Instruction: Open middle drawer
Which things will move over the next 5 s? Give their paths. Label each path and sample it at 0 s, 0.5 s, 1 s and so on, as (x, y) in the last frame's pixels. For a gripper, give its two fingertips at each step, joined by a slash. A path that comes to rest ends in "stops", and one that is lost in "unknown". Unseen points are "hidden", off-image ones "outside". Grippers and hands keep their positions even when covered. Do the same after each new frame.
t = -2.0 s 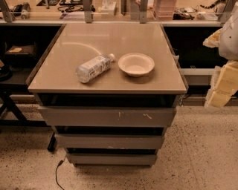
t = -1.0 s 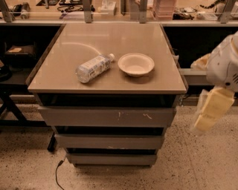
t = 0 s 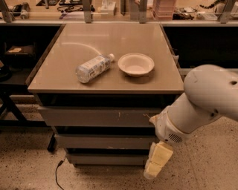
robot gripper: (150, 120)/(148, 177) (151, 119)/(149, 176) (145, 127)/(142, 180) (136, 139)/(132, 185) (127, 150)/(121, 189) (127, 145)/(118, 185) (126, 140)/(116, 180) (127, 136)/(115, 174) (127, 133)/(116, 169) (127, 131)/(117, 166) (126, 131)/(116, 163)

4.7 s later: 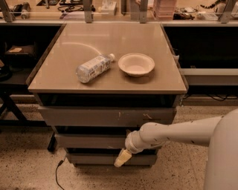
grey wooden drawer: (110, 137) (110, 138) (110, 138) (110, 139) (109, 141) (109, 143) (109, 144) (109, 145) (109, 146) (109, 146) (109, 148)
robot gripper: (127, 131)/(117, 165) (126, 132)/(116, 162) (124, 133)/(116, 158) (123, 135)/(115, 155) (121, 139)/(116, 153) (120, 142)/(117, 152) (119, 145)/(117, 152) (120, 146)/(118, 153) (120, 147)/(118, 155) (121, 149)/(118, 157) (121, 151)/(119, 160)

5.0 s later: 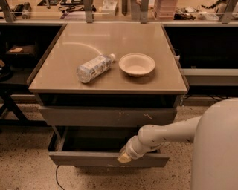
grey wooden drawer: (109, 148) (109, 148) (109, 149) (109, 150) (109, 151) (109, 152) (109, 153) (109, 154) (109, 155) stops
robot gripper: (121, 151)/(119, 160) (121, 152)/(119, 161) (122, 154)/(119, 163) (122, 156)/(120, 165) (122, 158)/(120, 167) (122, 160)/(120, 168) (123, 162)/(121, 171) (123, 165)/(121, 174) (124, 166)/(120, 176) (124, 168)/(121, 178) (125, 169)/(121, 180)

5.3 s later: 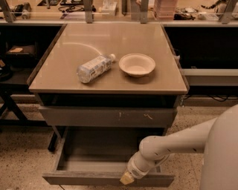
grey wooden drawer: (109, 158) (109, 159) (108, 159) (108, 160) (108, 161) (107, 162) stops
robot gripper: (125, 170)/(121, 181) (126, 172)/(122, 183) (126, 174)/(122, 184) (126, 176)/(122, 186) (127, 178)/(123, 188) outside outside outside outside outside outside

